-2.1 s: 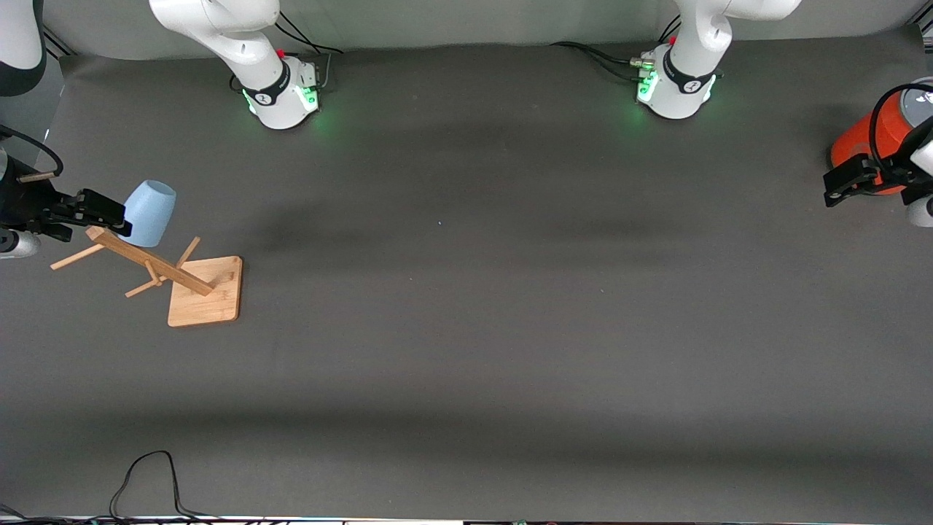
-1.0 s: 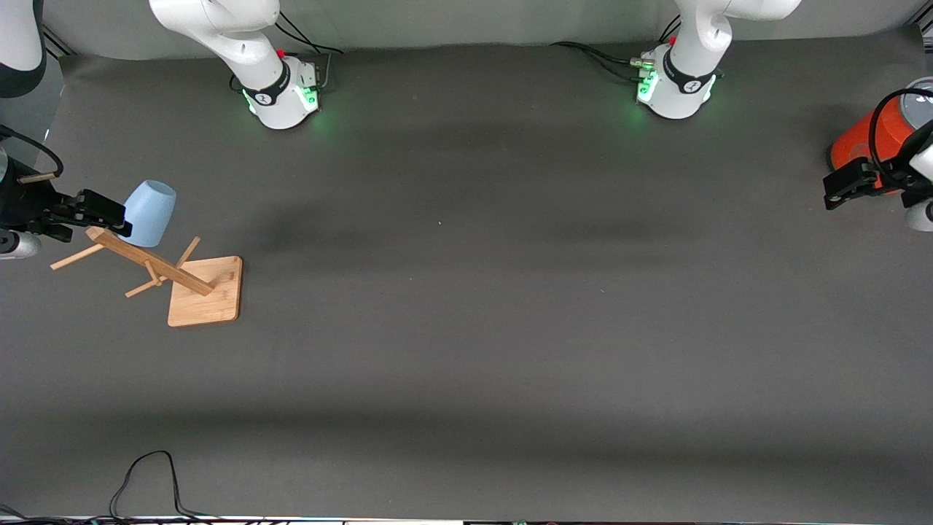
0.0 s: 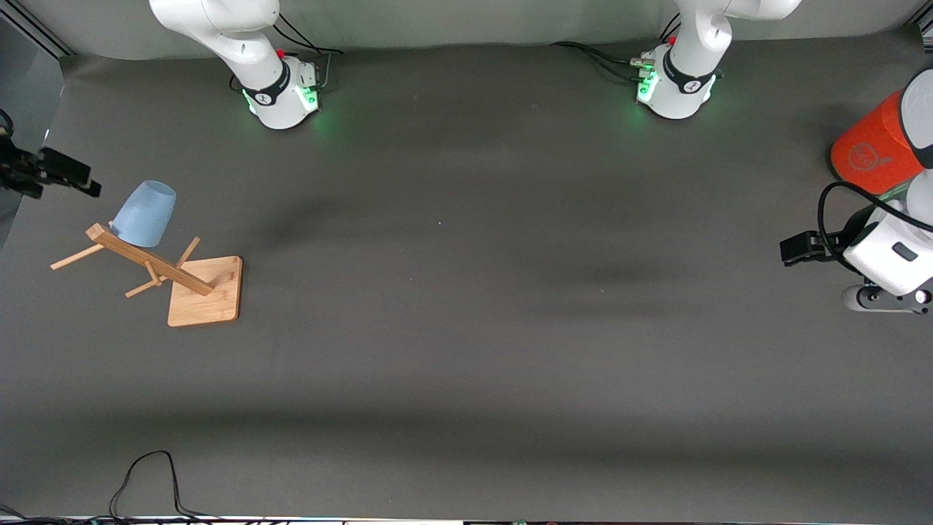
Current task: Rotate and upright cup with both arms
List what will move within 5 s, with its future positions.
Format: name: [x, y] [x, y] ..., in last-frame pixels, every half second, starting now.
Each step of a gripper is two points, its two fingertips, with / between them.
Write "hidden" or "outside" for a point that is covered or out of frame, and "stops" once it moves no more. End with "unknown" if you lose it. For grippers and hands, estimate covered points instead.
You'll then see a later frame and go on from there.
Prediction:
light blue cup: [147, 213] [147, 213] [147, 213] [147, 213] [147, 213] [154, 205] [193, 176] [285, 147] [420, 180] [497, 207] [518, 223]
robot's right gripper: [44, 193]/[97, 192] [54, 174]/[97, 191] [93, 186]/[123, 213] [128, 200]/[154, 226] [138, 209]/[159, 230] [139, 207]/[160, 228] [178, 168]/[198, 192] [283, 136]/[298, 167] [427, 160]/[433, 194] [494, 195]/[494, 226] [514, 214]/[512, 242]

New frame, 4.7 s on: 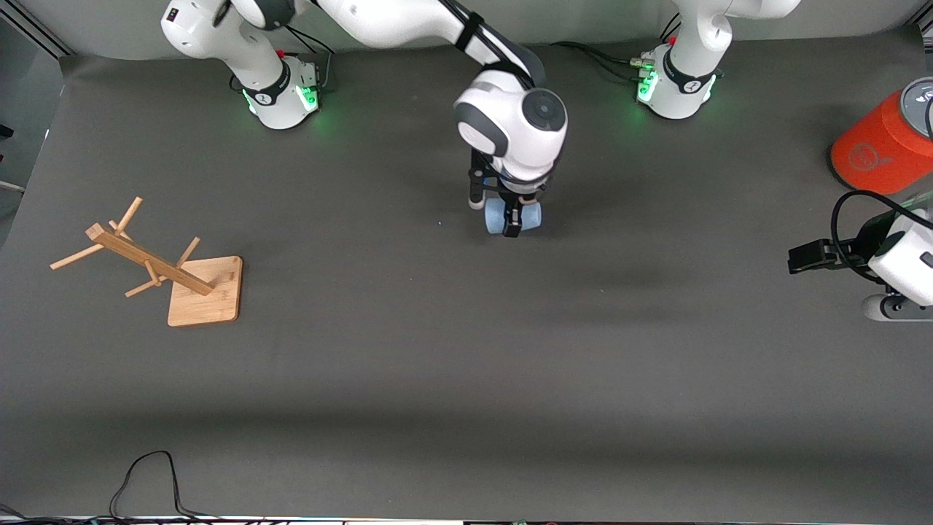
light blue cup: [513, 216] [522, 227] [527, 229] [528, 229] [528, 229] [528, 229] [528, 229] hidden [528, 229] stops
robot's left gripper: [794, 268]/[856, 267] [794, 268]/[856, 267] [794, 268]/[856, 267] [794, 268]/[856, 267] [794, 268]/[856, 267] [772, 267]/[834, 268] [678, 261]/[738, 256] [555, 242]/[606, 235] [501, 218]/[537, 215] [490, 223]/[520, 224] [495, 228]/[521, 231]
robot's right gripper: [506, 203]/[506, 232] [516, 217]/[515, 244] [517, 214]/[516, 247] [520, 215]/[519, 247] [518, 186]/[517, 222] [436, 160]/[446, 205] [266, 178]/[291, 225] [127, 192]/[165, 225] [64, 220]/[113, 233] [58, 232]/[112, 236] [57, 234]/[113, 236]

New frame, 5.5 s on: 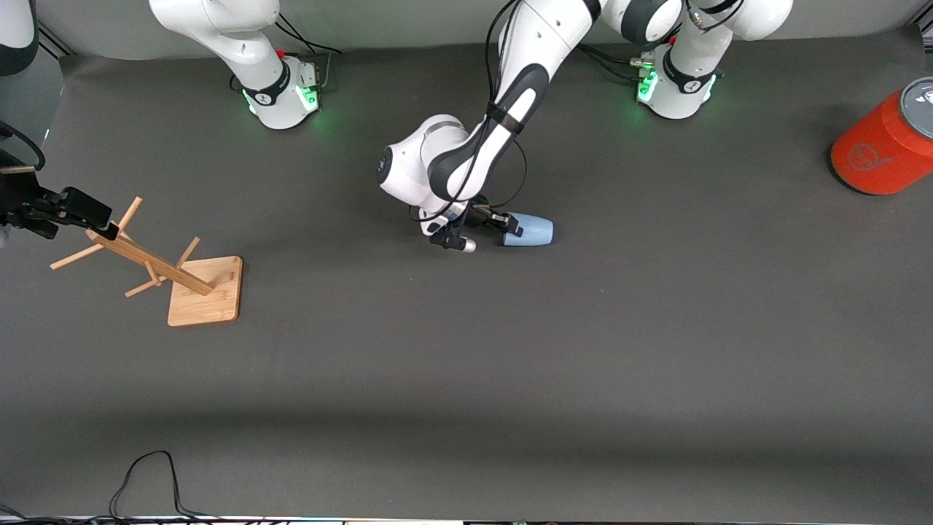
light blue cup: [528, 229] [550, 230] [571, 232] [587, 235] [566, 248] [543, 259] [520, 267] stops
robot's left gripper: [510, 231]/[521, 232] [524, 231]/[526, 232] [562, 236]/[565, 237] [618, 241]/[622, 241] [601, 256]/[605, 256] [543, 257]/[546, 258] [534, 271]/[537, 271] [530, 274]/[538, 274] [528, 273]/[568, 271] [598, 266]/[649, 262] [729, 264]/[787, 257]

